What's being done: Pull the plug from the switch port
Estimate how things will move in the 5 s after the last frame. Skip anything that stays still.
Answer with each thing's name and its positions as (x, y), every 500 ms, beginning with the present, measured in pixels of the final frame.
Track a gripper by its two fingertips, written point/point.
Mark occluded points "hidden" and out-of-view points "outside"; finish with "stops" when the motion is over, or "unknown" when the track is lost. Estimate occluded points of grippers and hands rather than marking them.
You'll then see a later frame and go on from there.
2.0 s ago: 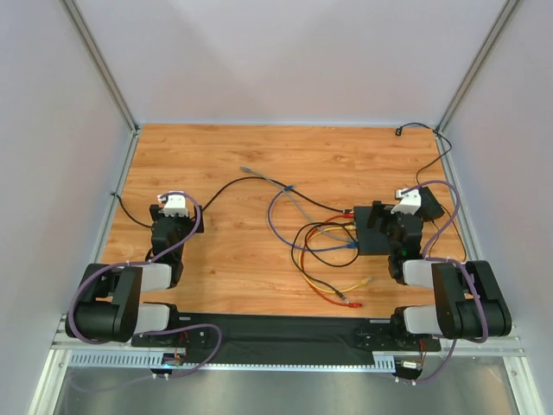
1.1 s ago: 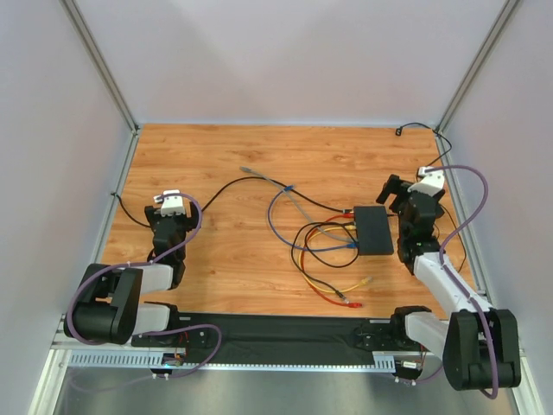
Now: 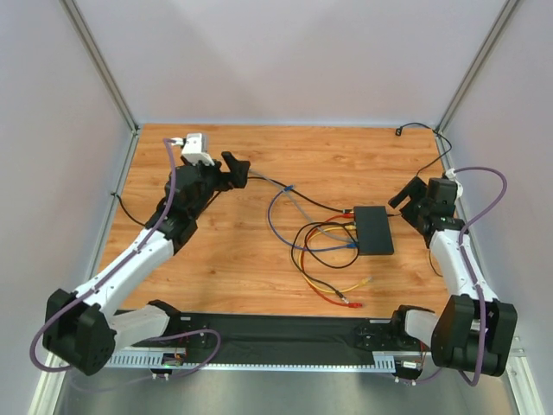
robot's left gripper: (222, 163)/(248, 163) (288, 175)/(312, 184) (362, 194)/(368, 199) (367, 223)/(367, 223) (365, 228)/(365, 228) (365, 229)/(365, 229) (366, 230)/(366, 230) stops
robot's right gripper: (392, 201)/(410, 218) (393, 206)/(407, 223) (396, 207)/(408, 226) (392, 213)/(396, 219) (391, 217)/(393, 220) (391, 216)/(392, 221) (389, 214)/(390, 218) (390, 208)/(391, 214) (387, 211)/(387, 211) (393, 213)/(393, 213) (392, 213)/(392, 213)

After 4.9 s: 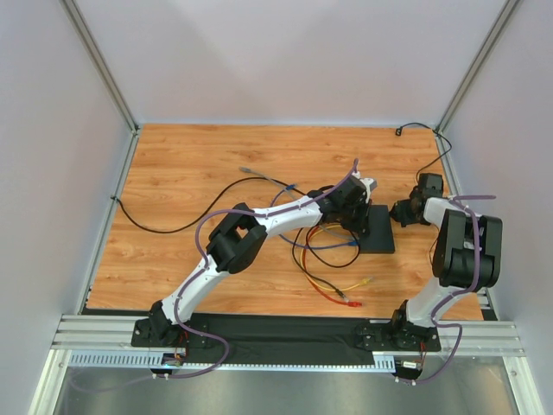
black network switch: (375, 229) (372, 225) (369, 226) (368, 227) (367, 228) (369, 227) (372, 219) (368, 225) (361, 234) stops
long black network cable: (225, 201) (221, 207) (215, 217) (213, 220) (212, 222) (212, 221) (213, 221) (210, 225) (205, 233) stops
red network cable: (324, 263) (325, 263) (326, 267) (326, 268) (325, 269) (326, 268) (331, 261) (327, 266) (324, 274) stops
yellow network cable: (327, 260) (328, 262) (328, 265) (327, 265) (327, 266) (328, 266) (334, 259) (329, 263) (325, 271) stops
blue network cable: (296, 229) (295, 233) (292, 239) (290, 242) (290, 243) (292, 241) (294, 237) (290, 241) (284, 249) stops
grey network cable: (297, 204) (292, 207) (287, 217) (285, 219) (285, 219) (285, 217) (288, 212) (285, 218) (278, 226) stops
coiled black network cable: (324, 253) (326, 254) (326, 259) (326, 261) (325, 262) (326, 260) (332, 254) (326, 259) (321, 268) stops
robot's left gripper: (368, 234)/(368, 234) (359, 220)/(364, 222) (360, 219)/(363, 220) (364, 216)/(364, 216) (362, 218)/(362, 218) (360, 220)/(360, 220) (360, 220)/(360, 220) (346, 222)/(350, 223) (346, 218)/(356, 222) (356, 224)/(358, 225) (360, 225)/(360, 225)
robot's right gripper: (393, 214)/(393, 214) (384, 206)/(384, 206) (378, 206)/(378, 206) (377, 207)/(377, 207) (376, 207)/(376, 207) (381, 208)/(381, 208) (380, 198)/(380, 198) (376, 205)/(376, 205) (370, 213)/(370, 213) stops

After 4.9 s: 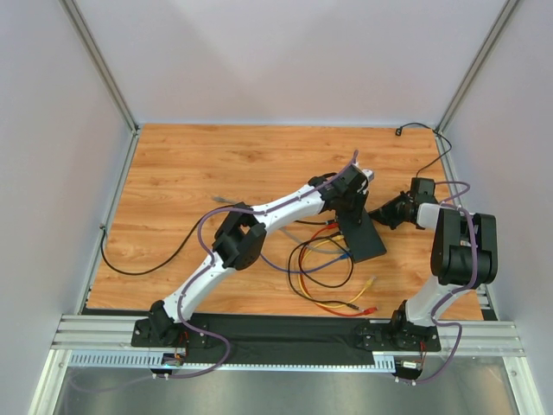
thin black power cord with plug: (434, 239) (434, 239) (435, 238) (438, 231) (445, 223) stops
robot's left gripper: (360, 225)/(360, 225) (360, 226)/(360, 226) (363, 224)/(363, 224) (363, 224)/(363, 224) (355, 231)/(360, 233) (338, 232)/(344, 234) (318, 254)/(323, 257) (313, 252)/(319, 256) (315, 247)/(323, 251) (283, 232)/(296, 234) (292, 221)/(305, 225)
robot's right gripper: (370, 214)/(370, 214) (372, 214)/(372, 214) (377, 213)/(377, 213) (386, 190)/(386, 190) (407, 174)/(407, 174) (422, 162)/(422, 162) (402, 143)/(403, 145) (405, 158)/(412, 164) (373, 200)/(380, 204) (356, 211)/(362, 213) (356, 221)/(362, 223)

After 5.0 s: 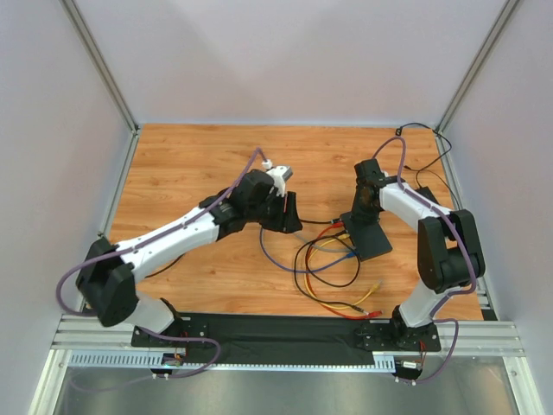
long black network cable: (206, 236) (206, 236) (206, 236) (206, 236) (206, 236) (206, 236) (206, 236) (206, 236) (205, 237) (199, 240) (186, 235)
robot's left gripper: (288, 223)/(302, 226) (332, 205)/(340, 211) (323, 212)/(331, 214) (335, 207)/(341, 209) (334, 214)/(339, 214) (334, 218)/(338, 218) (338, 219)/(340, 218) (339, 220)/(340, 219) (337, 220)/(339, 219) (328, 222)/(330, 221) (318, 182)/(320, 182)

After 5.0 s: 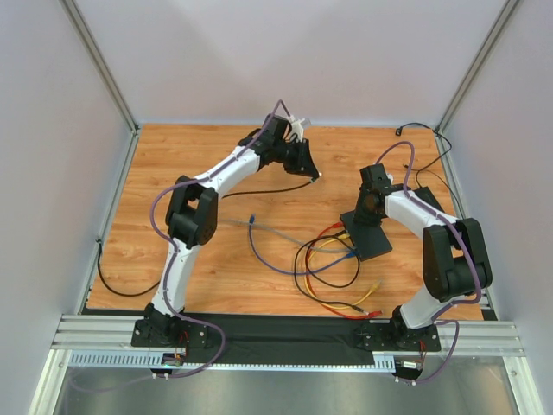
long black network cable: (185, 234) (174, 229) (165, 228) stops
robot's left gripper: (316, 175)/(317, 175) (286, 125)/(288, 125) (240, 129)/(241, 129) (232, 131)/(242, 125) (253, 116)/(264, 115) (322, 188)/(330, 190) (328, 213)/(334, 213) (333, 216)/(340, 217) (335, 224)/(341, 224) stops

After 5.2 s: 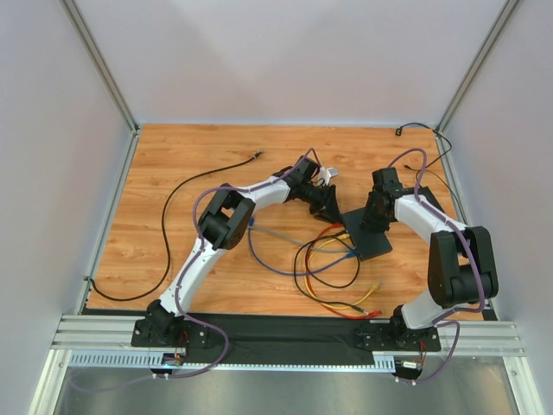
red network cable: (328, 278) (328, 278) (328, 278) (327, 280) (323, 278) (315, 260) (305, 242) (300, 231) (298, 227) (272, 212) (245, 195)
blue network cable: (286, 258) (286, 258) (286, 258) (285, 259) (285, 259) (286, 257) (286, 255) (287, 254) (287, 253) (288, 249) (289, 244)
grey network cable: (278, 234) (278, 234) (278, 235) (277, 236) (277, 236) (277, 241) (275, 251) (274, 255) stops
robot's left gripper: (339, 224)/(343, 223) (340, 224)/(341, 223) (339, 224)/(340, 224) (331, 225)/(332, 224) (305, 219)/(305, 218) (286, 199)/(287, 198) (286, 172)/(287, 173) (288, 180)/(289, 181) (303, 184)/(304, 186) (275, 169)/(276, 169) (259, 146)/(260, 146)

